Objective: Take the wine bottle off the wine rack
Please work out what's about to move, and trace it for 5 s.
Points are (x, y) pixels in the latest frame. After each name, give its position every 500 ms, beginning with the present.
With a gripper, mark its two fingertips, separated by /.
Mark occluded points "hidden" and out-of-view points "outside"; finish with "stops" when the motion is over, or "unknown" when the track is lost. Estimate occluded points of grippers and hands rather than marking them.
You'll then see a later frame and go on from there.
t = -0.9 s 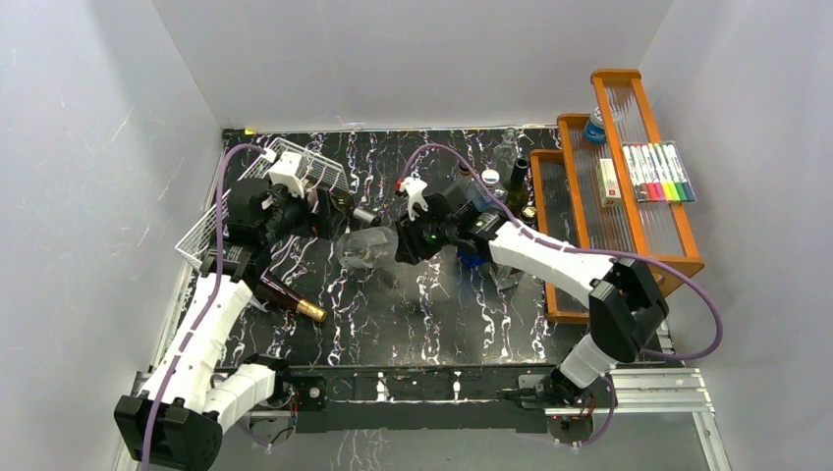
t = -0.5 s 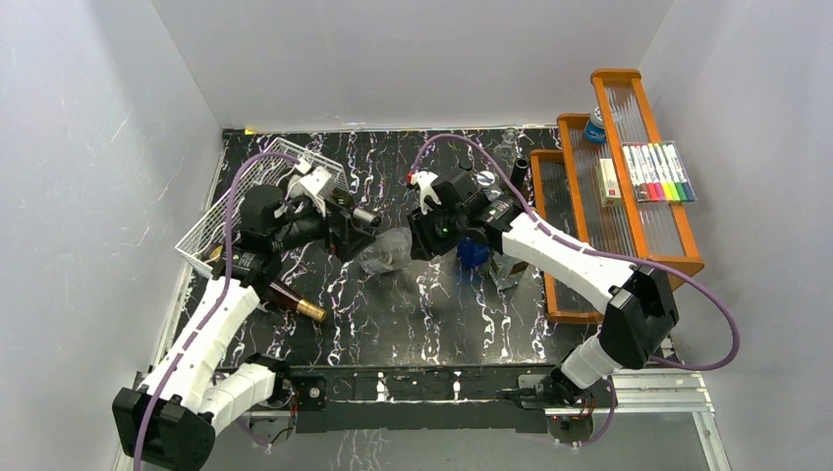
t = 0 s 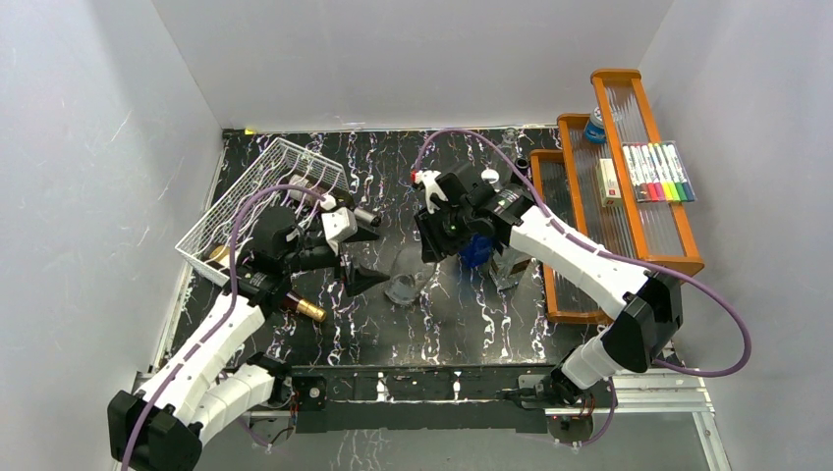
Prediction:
clear glass bottle: (410, 271) (417, 283) (422, 287) (426, 281) (450, 277) (459, 275) stops
robot's left gripper: (379, 237)/(390, 275) (402, 232)/(413, 267) (415, 247)/(425, 281) (435, 249)/(439, 259) (465, 246)/(469, 258) (472, 230)/(484, 265) (432, 219)/(451, 261) (321, 201)/(359, 215) (269, 198)/(311, 193) (252, 201)/(297, 196) (247, 203)/(293, 197)
robot's right gripper: (423, 258)/(434, 251) (418, 238)/(418, 238) (410, 225)/(422, 218) (404, 203)/(436, 185) (430, 168)/(468, 151) (430, 174)/(468, 158) (417, 177)/(454, 161) (396, 178)/(431, 161) (369, 184)/(402, 168) (350, 210)/(379, 193) (346, 208)/(373, 189)

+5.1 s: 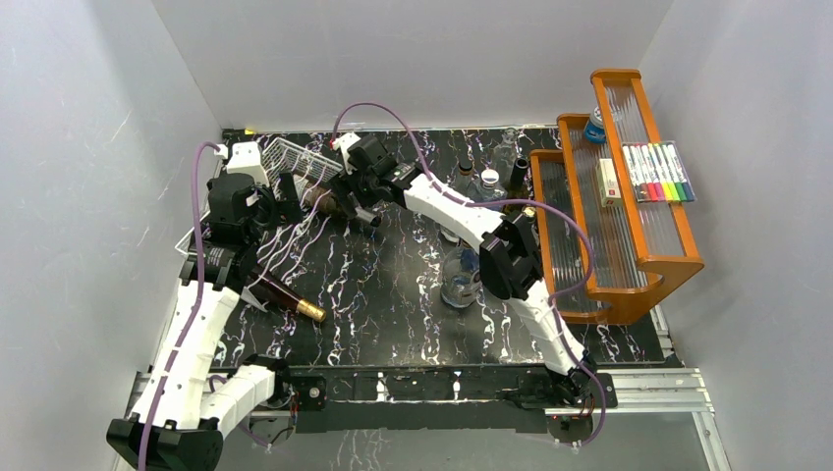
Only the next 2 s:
dark wine bottle with silver cap: (328, 200) (328, 200) (333, 205) (345, 220) (354, 234)
robot's left gripper: (247, 203)/(292, 197) (252, 203)/(297, 198) (258, 203)/(302, 198) (280, 200)/(321, 200) (311, 202)/(345, 211)
robot's right gripper: (346, 209)/(372, 190) (356, 231)/(375, 214) (356, 237)/(364, 230) (372, 252)/(380, 245) (380, 259)/(389, 251)

